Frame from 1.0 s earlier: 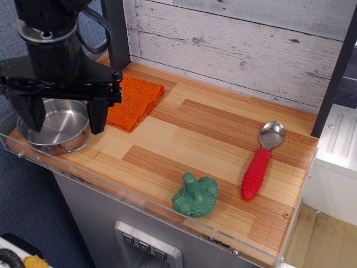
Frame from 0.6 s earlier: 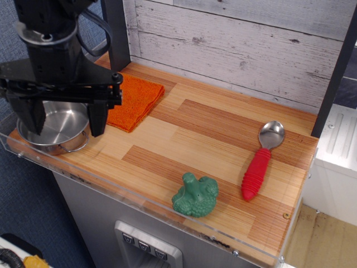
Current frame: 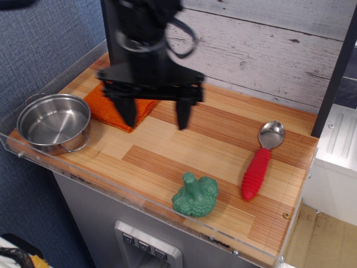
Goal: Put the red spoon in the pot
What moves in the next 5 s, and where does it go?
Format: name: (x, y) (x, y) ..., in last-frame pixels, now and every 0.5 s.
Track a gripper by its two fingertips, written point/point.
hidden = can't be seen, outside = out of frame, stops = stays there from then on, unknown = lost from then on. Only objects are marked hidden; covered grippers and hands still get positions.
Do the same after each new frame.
red-handled spoon: (262, 160) (262, 160) (262, 160) (262, 160) (263, 161) (248, 152) (234, 134) (180, 115) (123, 124) (93, 122) (69, 121)
black robot gripper: (131, 126)/(182, 128) (197, 136)/(244, 142) (229, 154)/(273, 163) (238, 161)/(273, 169) (248, 169)/(272, 175) (234, 162)/(258, 166) (221, 146)/(247, 147) (176, 131)/(196, 121) (128, 140)/(143, 126) (95, 136)/(110, 122) (71, 133)/(84, 121)

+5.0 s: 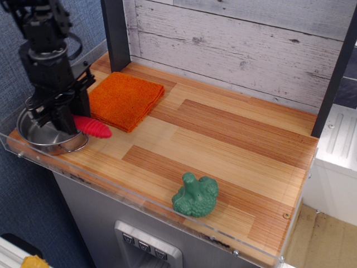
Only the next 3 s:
red-handled spoon: (69, 121) (64, 123) (67, 133) stops
black robot gripper: (71, 133)/(84, 121) (65, 135)/(80, 121) (50, 140)/(77, 121) (58, 113)/(95, 102) (78, 93)/(123, 90) (112, 89)/(155, 93) (127, 81)/(166, 88)

